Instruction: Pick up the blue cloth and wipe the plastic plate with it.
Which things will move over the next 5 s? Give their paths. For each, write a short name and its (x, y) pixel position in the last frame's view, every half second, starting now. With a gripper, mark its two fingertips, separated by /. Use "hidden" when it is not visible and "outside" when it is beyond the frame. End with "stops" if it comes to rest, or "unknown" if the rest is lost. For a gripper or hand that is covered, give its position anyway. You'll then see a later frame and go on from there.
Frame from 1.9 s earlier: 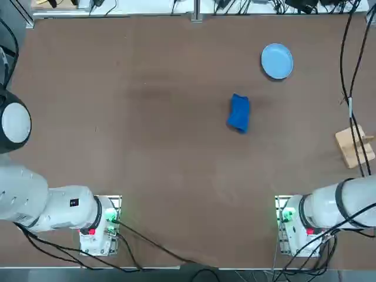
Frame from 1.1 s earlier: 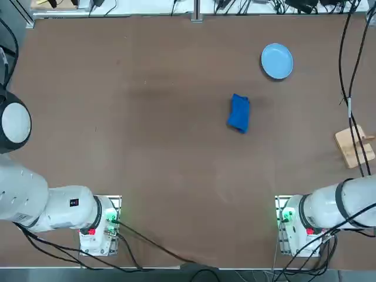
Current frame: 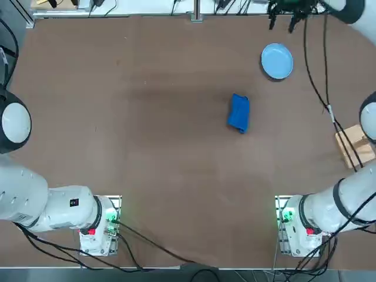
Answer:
right gripper: (271, 29)/(290, 32) (253, 47)/(271, 51) (245, 63)/(262, 66) (237, 80)/(253, 82) (231, 94)/(246, 96) (230, 102)/(245, 103) (228, 109)/(244, 110) (229, 111)/(244, 112) (229, 110)/(244, 112) (230, 111)/(243, 112) (234, 111)/(238, 112)

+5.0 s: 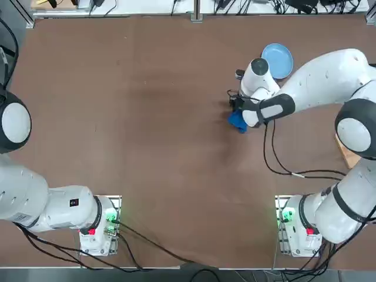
blue cloth: (239, 116) (239, 115) (241, 105) (246, 92) (263, 66) (277, 56) (284, 55) (286, 55) (287, 57) stops
right gripper: (234, 111)/(238, 112) (236, 108)/(239, 109) (238, 96)/(241, 97) (244, 81)/(247, 82) (262, 55)/(266, 56) (275, 44)/(278, 45) (283, 43)/(286, 44) (285, 44)/(288, 46) (285, 47)/(288, 48) (285, 50)/(288, 51) (284, 52)/(287, 53)

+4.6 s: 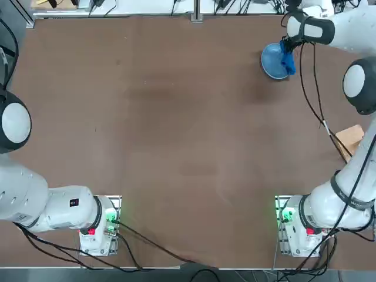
blue cloth: (287, 59) (287, 60) (287, 61) (286, 63) (286, 64) (283, 65) (276, 64) (272, 62) (274, 59) (283, 59) (282, 61)
right gripper: (285, 51)/(288, 52) (284, 52)/(287, 54) (283, 54)/(286, 56) (281, 56)/(284, 58) (281, 59)/(284, 60) (278, 60)/(281, 61) (271, 59)/(274, 60) (268, 54)/(271, 55) (272, 51)/(275, 52) (280, 51)/(282, 53) (278, 54)/(281, 56)

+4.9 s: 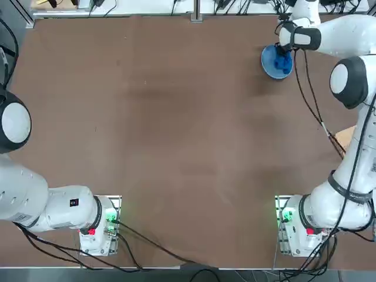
blue cloth: (283, 61) (280, 62) (277, 63) (274, 61) (279, 58) (285, 60) (279, 64) (273, 64) (272, 59) (279, 58) (283, 62)
right gripper: (279, 54)/(282, 55) (276, 56)/(278, 57) (272, 57)/(275, 59) (269, 55)/(272, 56) (275, 50)/(278, 51) (279, 54)/(282, 55) (273, 61)/(276, 62) (267, 60)/(270, 62) (267, 53)/(270, 54) (274, 51)/(277, 52) (278, 56)/(281, 57)

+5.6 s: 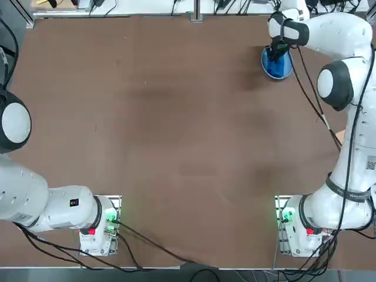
blue cloth: (275, 64) (271, 61) (277, 56) (281, 61) (279, 62) (272, 60) (276, 58) (280, 59) (281, 59) (273, 56) (257, 61)
right gripper: (270, 60)/(273, 61) (267, 55)/(270, 56) (273, 50)/(276, 51) (276, 55)/(279, 57) (274, 57)/(277, 58) (267, 55)/(270, 56) (272, 52)/(275, 53) (277, 52)/(280, 53) (279, 51)/(282, 52) (273, 43)/(276, 44) (257, 48)/(260, 49)

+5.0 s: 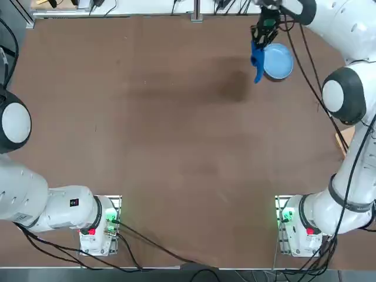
blue cloth: (257, 61) (247, 73) (242, 87) (241, 101) (241, 112) (241, 108) stops
right gripper: (257, 48)/(260, 49) (247, 61)/(250, 62) (243, 75)/(246, 76) (241, 90)/(244, 91) (240, 103)/(244, 104) (238, 94)/(249, 94) (247, 72)/(262, 73) (271, 56)/(287, 55) (284, 35)/(302, 33) (294, 27)/(313, 26) (304, 19)/(324, 19)

